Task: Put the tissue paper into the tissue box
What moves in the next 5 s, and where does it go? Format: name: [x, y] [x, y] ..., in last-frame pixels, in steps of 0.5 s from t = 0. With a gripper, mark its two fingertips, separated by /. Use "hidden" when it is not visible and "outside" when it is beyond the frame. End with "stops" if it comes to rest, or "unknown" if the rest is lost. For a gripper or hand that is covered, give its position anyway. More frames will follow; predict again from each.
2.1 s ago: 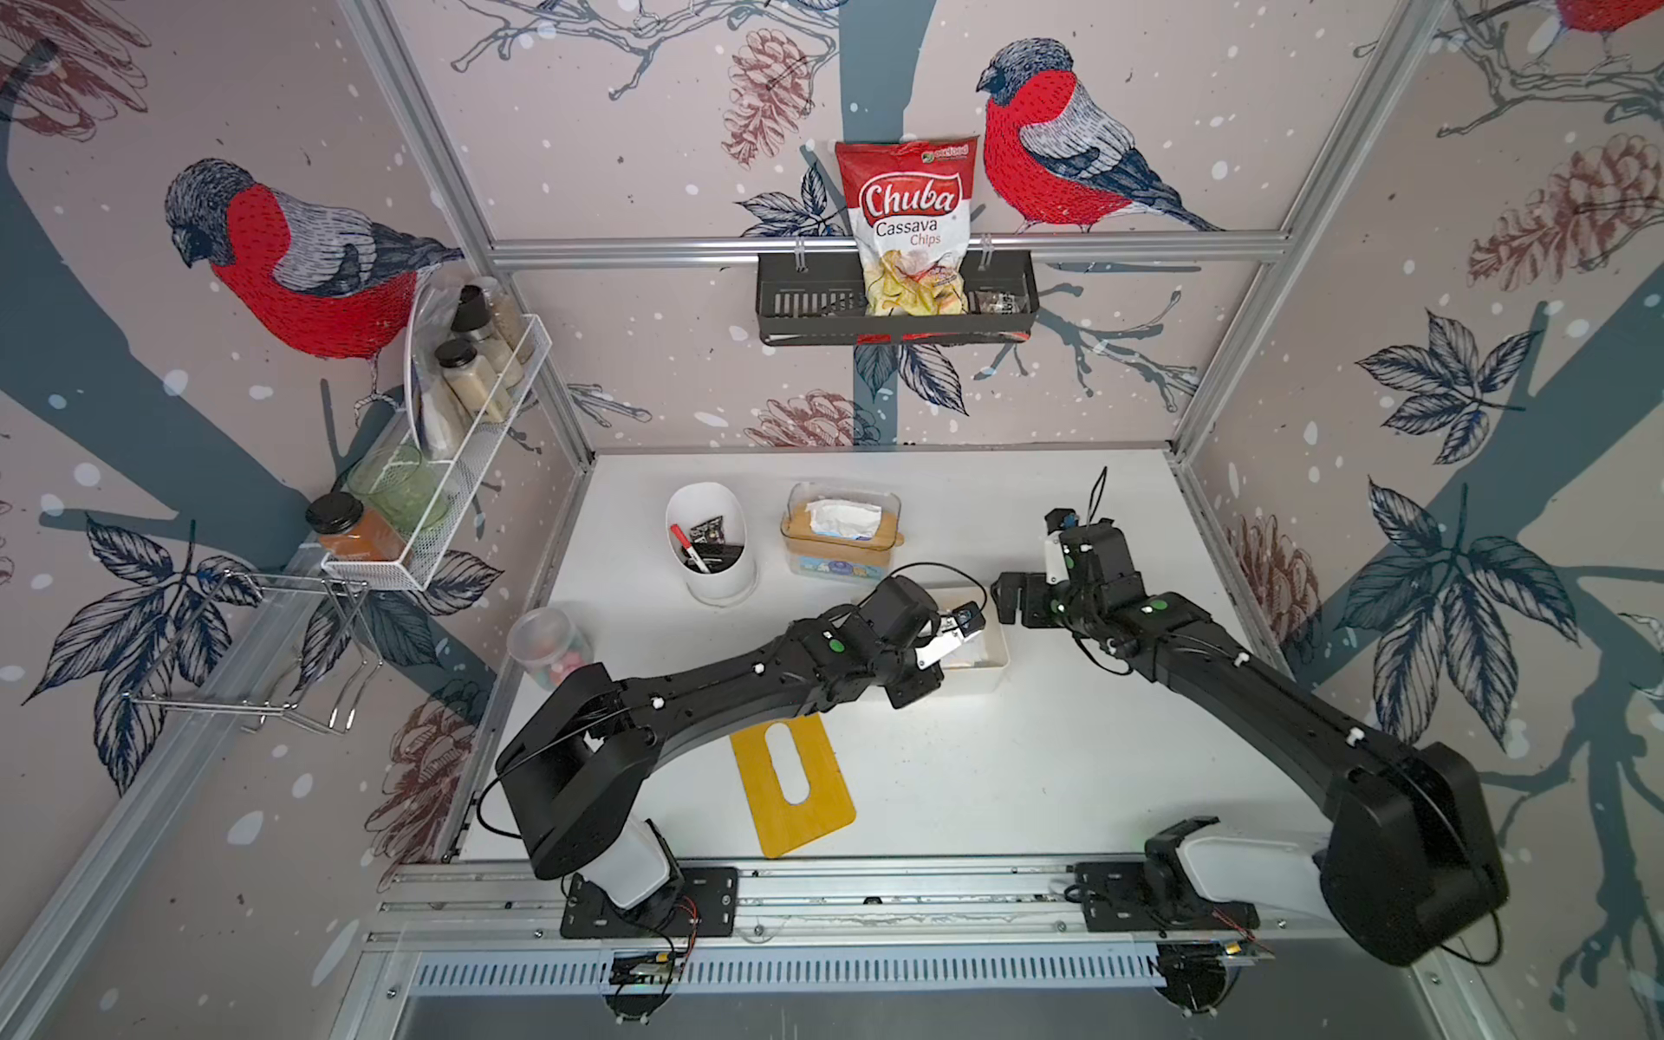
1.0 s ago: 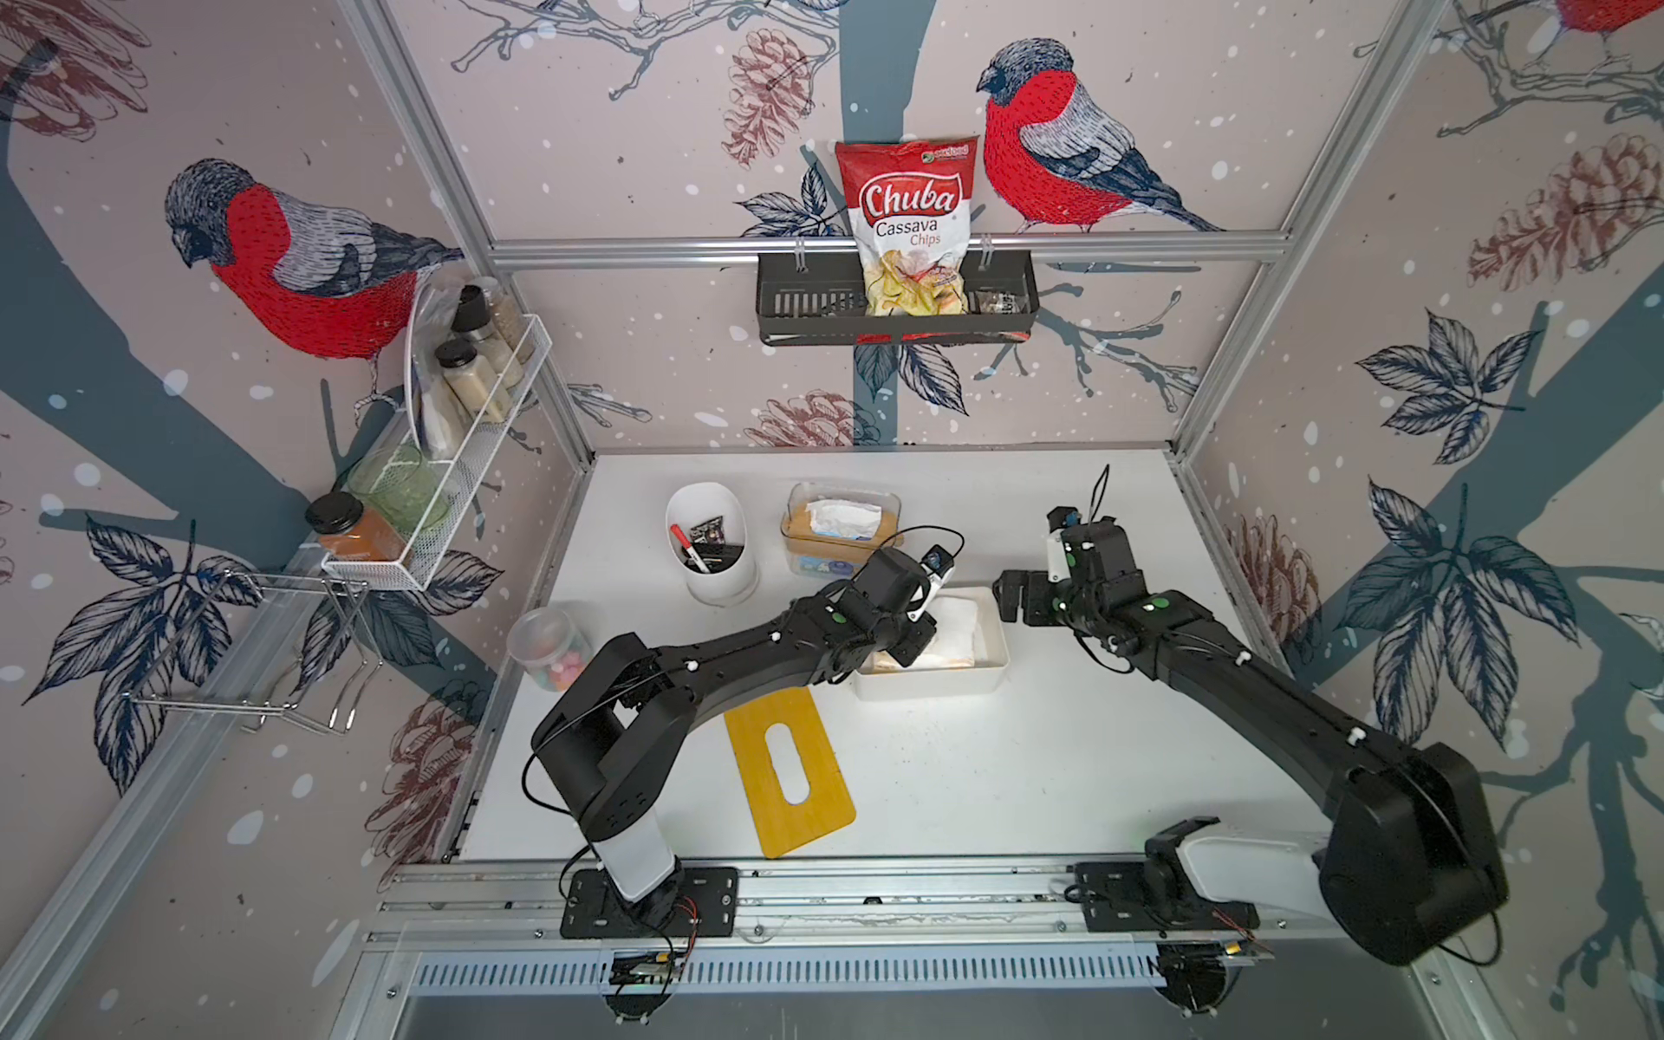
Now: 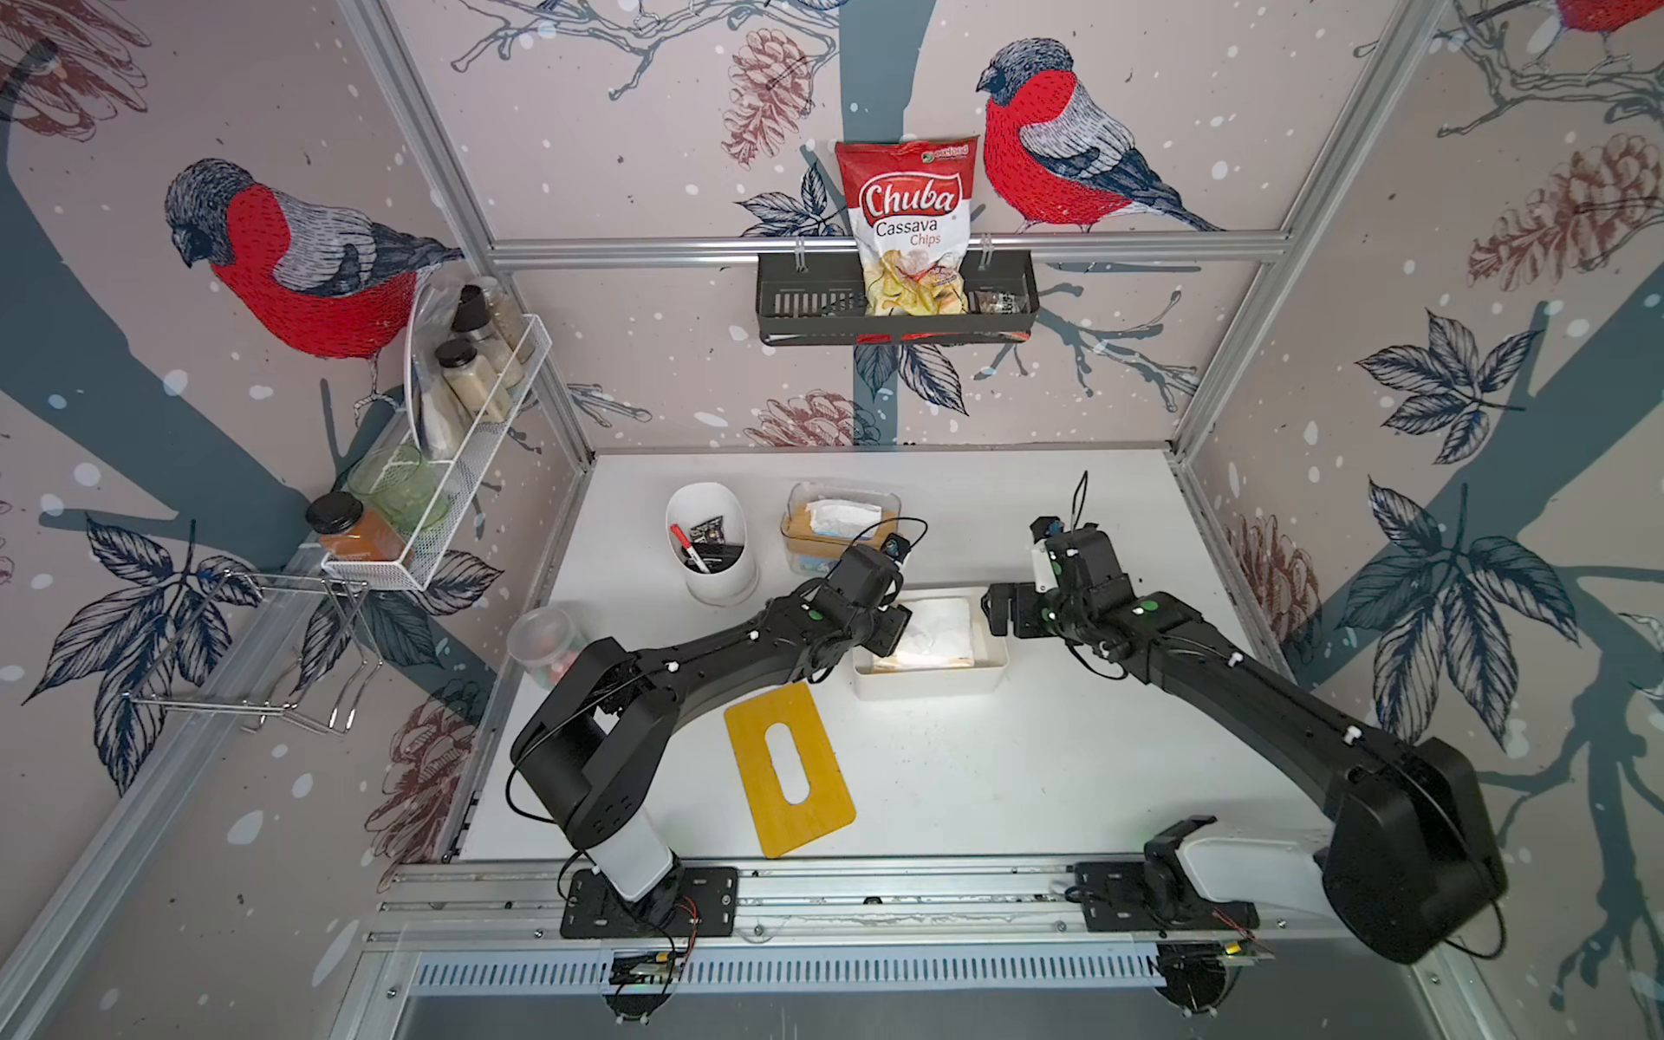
robot's left gripper: [870, 598]/[903, 617] [845, 589]/[896, 613] [746, 609]/[796, 603] [676, 568]/[729, 544] [670, 573]/[721, 547] [672, 570]/[722, 545] [686, 573]/[734, 552] [741, 601]/[778, 592] [716, 597]/[759, 583] stops
robot's right gripper: [983, 603]/[1044, 600] [982, 599]/[1042, 595] [882, 670]/[931, 635] [784, 760]/[835, 721] [787, 749]/[831, 722] [791, 742]/[821, 724] [820, 718]/[846, 702] [830, 683]/[848, 671] [803, 757]/[848, 726] [815, 770]/[853, 743] [826, 759]/[851, 743]

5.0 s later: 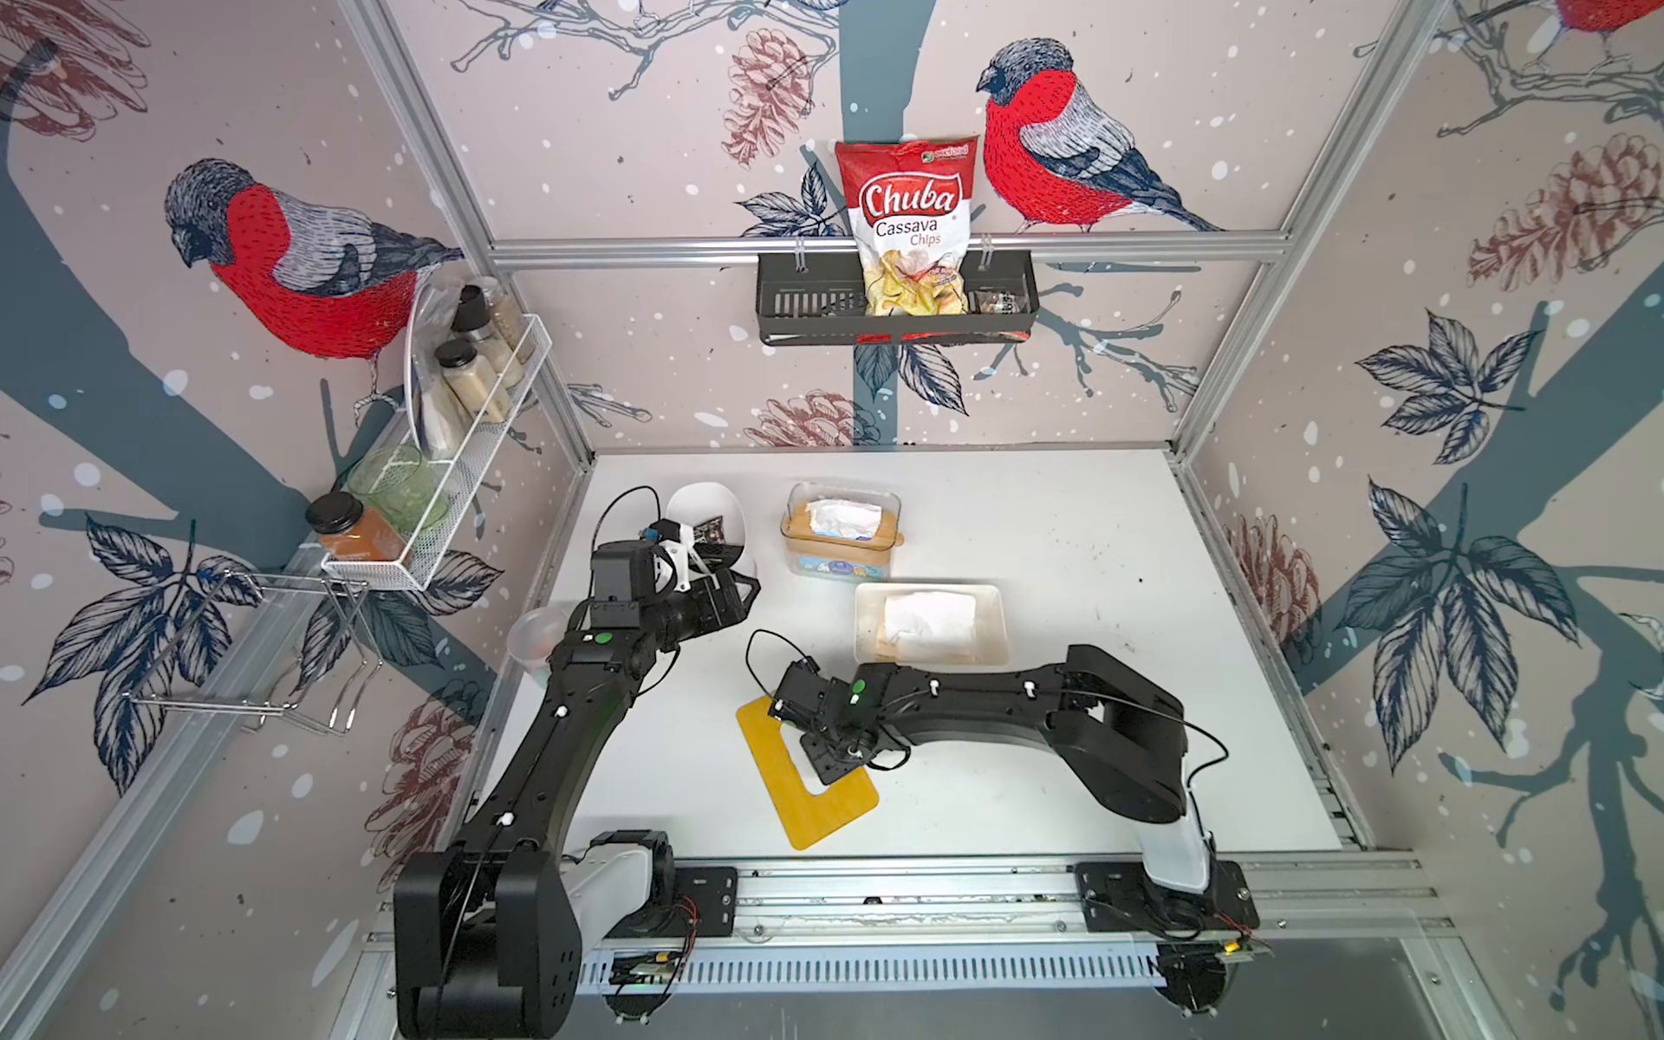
yellow slotted lid: [806, 764] [791, 770] [777, 775] [777, 775] [777, 775] [777, 775] [777, 770] [769, 742] stops
robot's left gripper: [716, 599]/[757, 585] [732, 607]/[772, 595] [742, 624]/[783, 617] [787, 737]/[834, 732] [785, 744]/[833, 741] [784, 743]/[826, 744] [790, 736]/[827, 738] [786, 707]/[815, 708] [792, 693]/[822, 697] [784, 700]/[830, 707] [789, 704]/[828, 713]
robot's right gripper: [826, 759]/[851, 743] [844, 725]/[865, 710] [836, 710]/[876, 685] [915, 629]/[960, 618] [914, 631]/[959, 619] [907, 633]/[951, 621] [908, 622]/[953, 610] stops

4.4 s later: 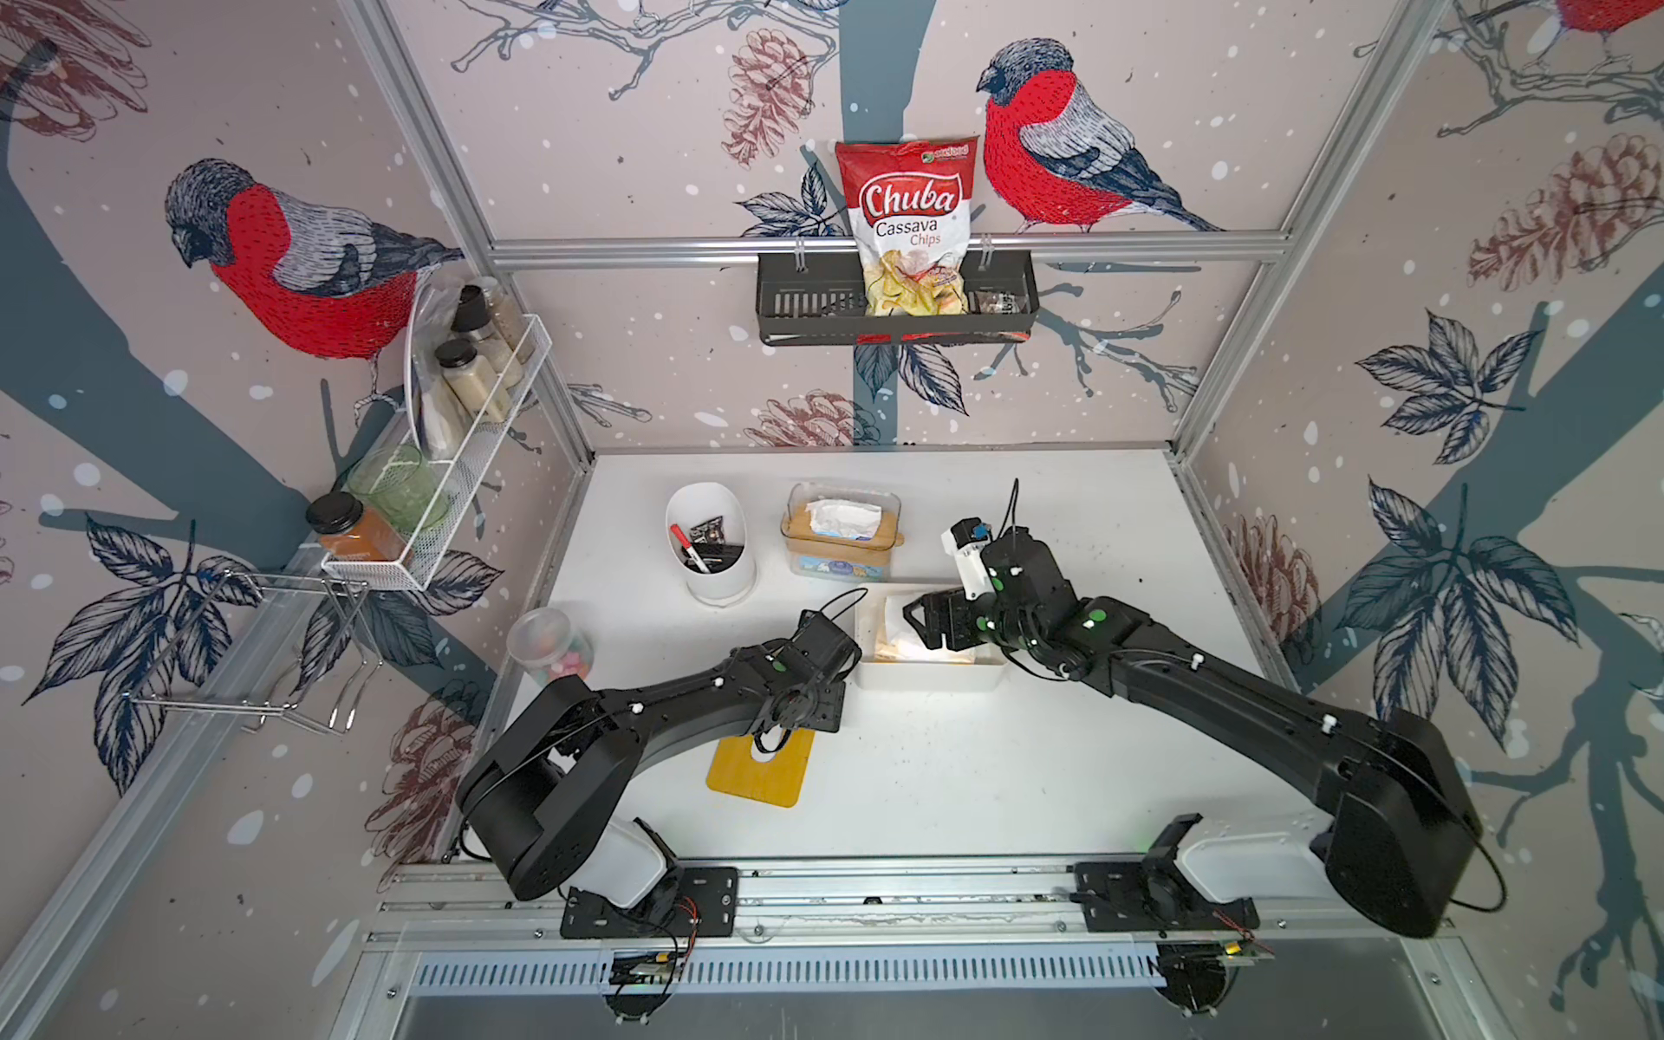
yellow slotted lid: [772, 731] [773, 733] [775, 735] [742, 727] [720, 723] [720, 723] [720, 723] [722, 723] [726, 721] [736, 716] [744, 706]
robot's left gripper: [786, 698]/[830, 705] [788, 707]/[828, 715] [797, 702]/[824, 708] [799, 693]/[824, 699] [775, 677]/[814, 680] [740, 692]/[788, 689] [729, 697]/[779, 693] [740, 700]/[774, 698] [744, 693]/[774, 692] [756, 685]/[786, 685] [764, 679]/[794, 679]

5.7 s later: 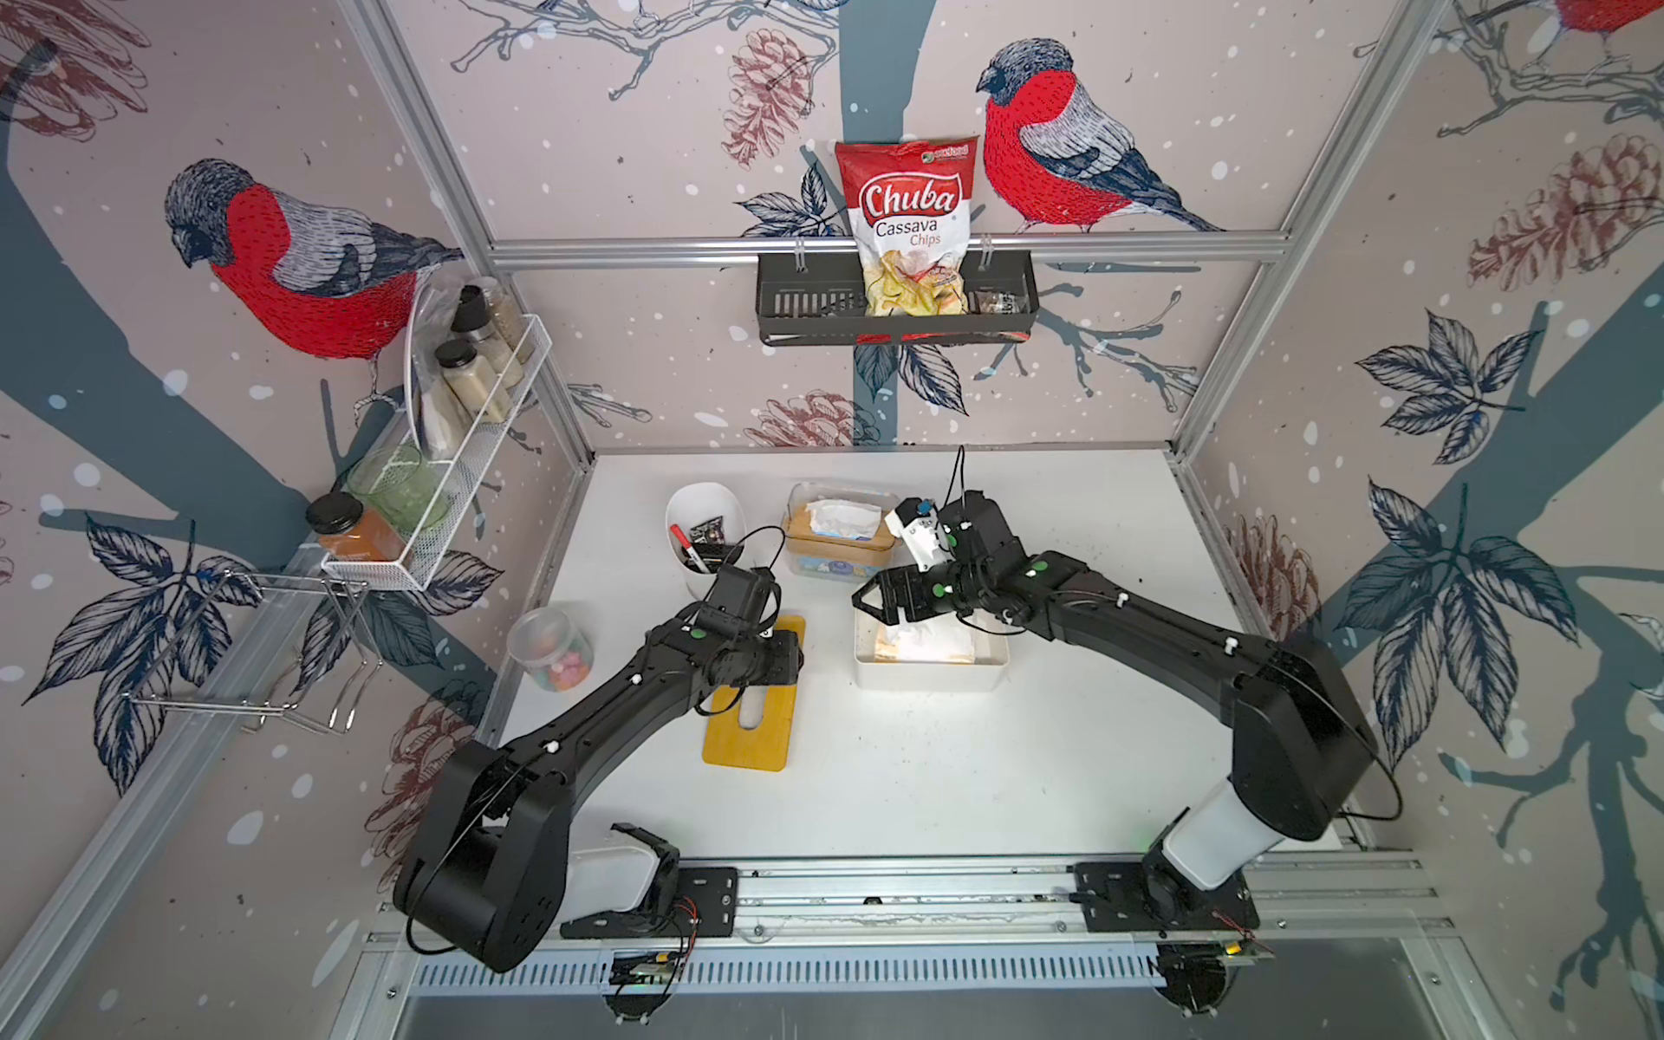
yellow slotted lid: [754, 692] [767, 681] [774, 681] [797, 652] [830, 603] [863, 554] [876, 520] [877, 519] [893, 550] [913, 571] [934, 588]
robot's left gripper: [772, 661]/[801, 660] [783, 650]/[811, 651] [791, 650]/[819, 654] [793, 646]/[825, 651] [789, 615]/[833, 623] [770, 592]/[800, 578] [806, 560]/[812, 551] [824, 543]/[823, 543] [840, 571]/[840, 571] [847, 591]/[848, 590] [835, 600]/[857, 593]
robot's right gripper: [854, 601]/[891, 592] [813, 592]/[845, 586] [795, 624]/[811, 621] [806, 616]/[807, 616] [842, 582]/[844, 582] [920, 530]/[922, 532] [946, 514]/[947, 515] [951, 510]/[951, 513] [957, 554]/[965, 550] [959, 570]/[959, 570] [986, 587]/[987, 589]

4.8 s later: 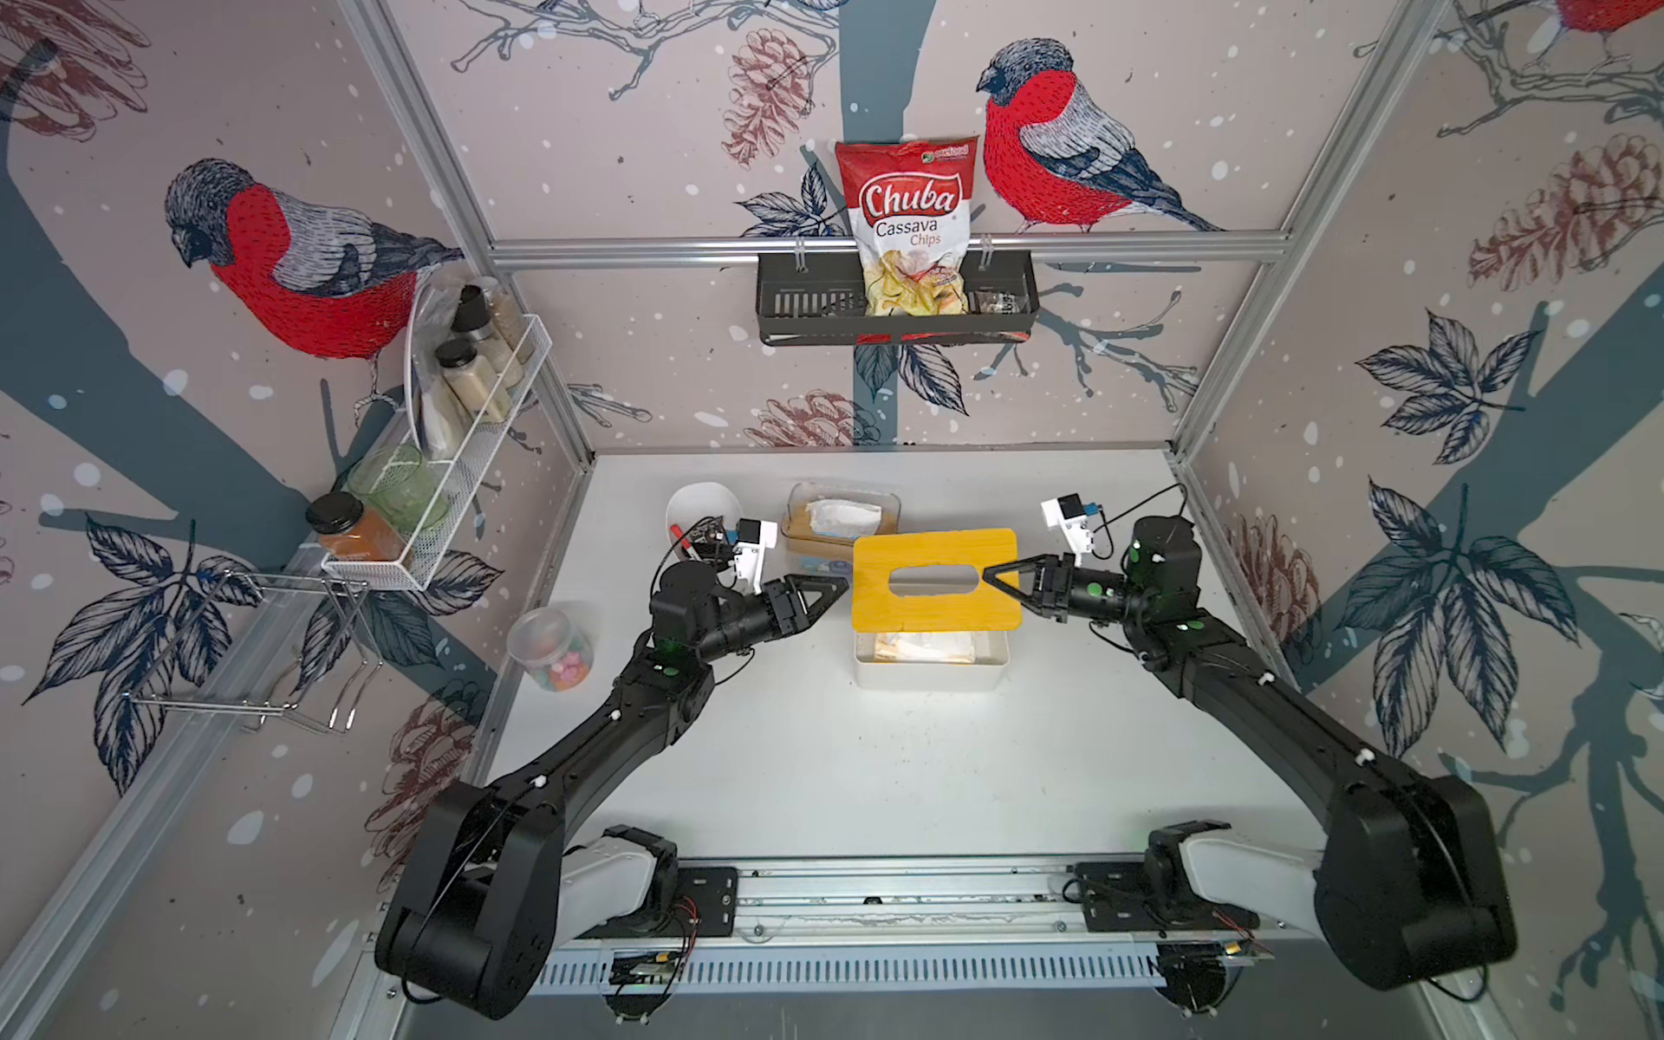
yellow slotted lid: [936, 580] [932, 600] [931, 609] stops
robot's left gripper: [832, 589]/[846, 584] [838, 609]/[865, 600] [848, 614]/[878, 607] [854, 616]/[885, 610] stops
robot's right gripper: [985, 575]/[985, 576] [976, 595]/[976, 597] [981, 597]/[981, 600] [976, 600]/[977, 603] [973, 599]/[974, 602] [973, 600]/[973, 602] stops

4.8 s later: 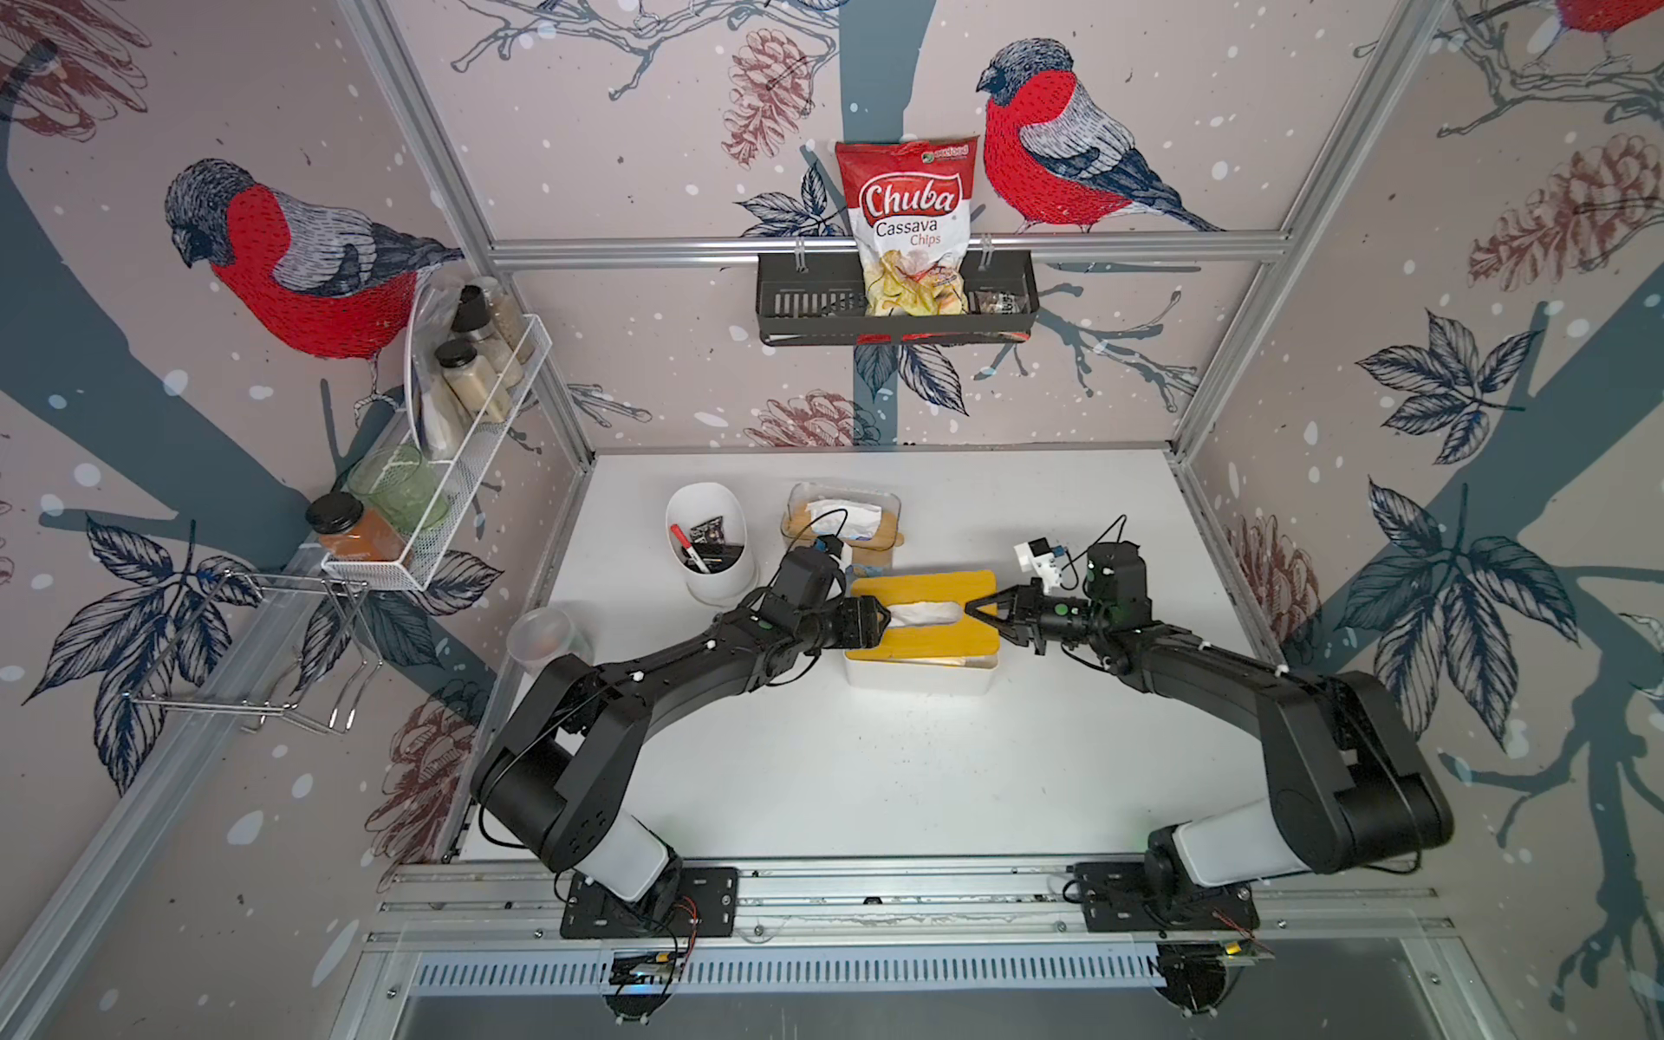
robot's right gripper: [966, 611]/[967, 613] [967, 611]/[968, 613] [969, 614]/[969, 617] [969, 617]/[970, 620] [966, 619]/[966, 622] [969, 621]/[970, 626] [973, 626]/[978, 638] [975, 621]/[983, 635] stops

